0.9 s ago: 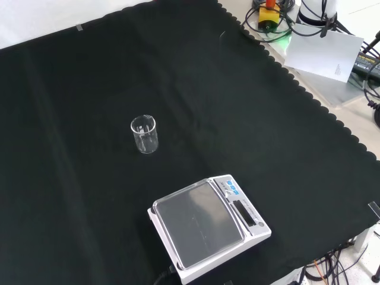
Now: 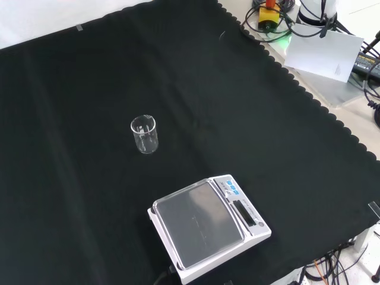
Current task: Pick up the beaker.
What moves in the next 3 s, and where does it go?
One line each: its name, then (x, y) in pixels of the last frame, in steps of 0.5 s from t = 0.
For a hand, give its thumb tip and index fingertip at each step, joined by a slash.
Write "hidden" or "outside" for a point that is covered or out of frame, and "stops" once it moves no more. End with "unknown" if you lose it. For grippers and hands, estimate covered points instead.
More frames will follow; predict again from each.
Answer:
white five-fingered robot hand: outside (195, 24)/(148, 0) (188, 72)/(133, 59) (175, 108)/(117, 103) (167, 128)/(111, 128) (165, 138)/(113, 140) (163, 142)/(115, 146)

